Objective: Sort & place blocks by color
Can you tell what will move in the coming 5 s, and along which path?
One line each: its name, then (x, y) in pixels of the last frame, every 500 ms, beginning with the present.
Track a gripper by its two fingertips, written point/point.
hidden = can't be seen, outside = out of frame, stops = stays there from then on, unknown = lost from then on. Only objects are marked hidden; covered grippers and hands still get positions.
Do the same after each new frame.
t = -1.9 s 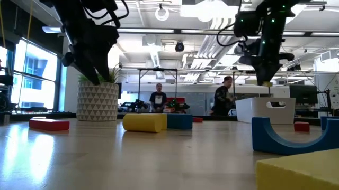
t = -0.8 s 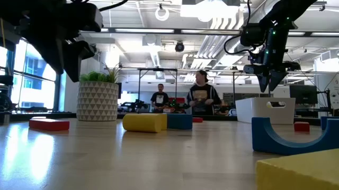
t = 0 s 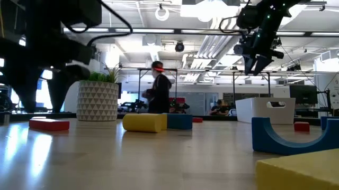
robot's left gripper: (56, 110)/(33, 110) (54, 120)/(33, 124) (60, 116)/(42, 119) (70, 100)/(55, 99) (45, 89)/(20, 73) outside outside outside outside outside outside
robot's right gripper: (246, 75)/(254, 75) (244, 71)/(251, 71) (243, 71)/(250, 72) (243, 71)/(250, 72) (243, 71)/(250, 72) (242, 70)/(249, 72) (237, 68)/(244, 70) (235, 67)/(243, 69) (232, 65)/(239, 67) stops

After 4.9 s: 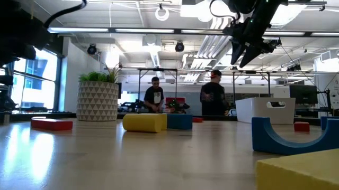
robot's left gripper: outside outside (27, 67)/outside outside outside outside outside (78, 84)/(55, 81) (68, 105)/(45, 104) (54, 117)/(27, 116) (50, 126)/(32, 127)

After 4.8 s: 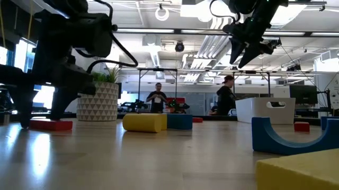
long flat red block: (51, 125) (62, 118) (84, 102) (154, 49) (168, 31) (165, 41) (166, 41) (170, 48) (181, 53) (223, 43) (272, 12)
robot's left gripper: (52, 125)/(27, 126) (47, 126)/(36, 126) (78, 105)/(70, 106) (148, 58)/(146, 57) (161, 42)/(161, 41) (157, 50)/(157, 50) (159, 50)/(159, 50) stops
robot's right gripper: (231, 64)/(239, 68) (224, 58)/(233, 63) (204, 31)/(211, 41) (198, 16)/(205, 28) (174, 0)/(178, 14) (168, 23)/(174, 36) (168, 33)/(175, 44) (171, 39)/(172, 41) (182, 53)/(183, 55) (220, 35)/(222, 37) outside/(294, 1)

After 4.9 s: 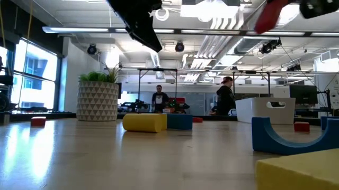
robot's left gripper: (160, 49)/(162, 48) (160, 49)/(161, 48) (160, 49)/(161, 48) (159, 50)/(162, 48) (162, 46)/(158, 42) (166, 54)/(155, 53) (163, 84)/(147, 85) (162, 100)/(147, 102) (159, 110)/(143, 112) (161, 111)/(145, 113) (157, 120)/(141, 122)
robot's right gripper: (270, 5)/(272, 8) outside outside outside outside outside outside outside outside outside outside

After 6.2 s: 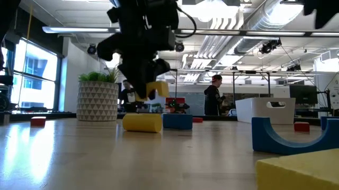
yellow arch block: (152, 91) (156, 65) (177, 39) (195, 18) (201, 11) (210, 18) (224, 33) (242, 50) (255, 63) (263, 70) (262, 84)
robot's left gripper: (152, 96)/(147, 95) (156, 73)/(152, 70) (174, 49)/(172, 45) (199, 24)/(199, 19) (205, 15)/(206, 9) (204, 17)/(205, 10) (201, 25)/(202, 15) (186, 46)/(189, 41) (182, 52)/(185, 48) (177, 56)/(181, 53) (176, 57)/(180, 55)
robot's right gripper: (308, 17)/(317, 27) (239, 7)/(247, 24) outside/(206, 12) outside/(205, 13) (200, 2)/(202, 18) (199, 7)/(200, 14) (201, 12)/(203, 19) (236, 49)/(240, 52) (251, 64)/(255, 63) (259, 71)/(264, 69) (254, 89)/(259, 87)

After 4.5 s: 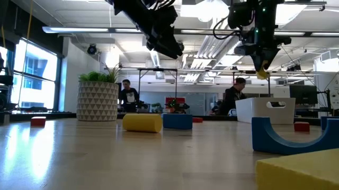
yellow arch block: (263, 70) (262, 84) (262, 97) hidden hidden hidden hidden hidden hidden hidden hidden
flat red block: (194, 120) (194, 120) (194, 120) (194, 120) (194, 120) (194, 120) (194, 120) (195, 119) (199, 115) (204, 110) (207, 107)
robot's left gripper: (177, 56)/(181, 53) (176, 57)/(180, 55) (175, 58)/(180, 55) (175, 58)/(179, 56) (171, 58)/(176, 58) (161, 66)/(166, 66) (153, 71)/(159, 71) stops
robot's right gripper: (259, 71)/(264, 69) (254, 89)/(259, 87) (258, 99)/(264, 97) (251, 99)/(259, 96) (216, 75)/(224, 76) (191, 76)/(199, 79) (188, 97)/(195, 99) (188, 111)/(195, 111) (194, 122)/(200, 121) (202, 122)/(205, 122) (214, 104)/(216, 103)

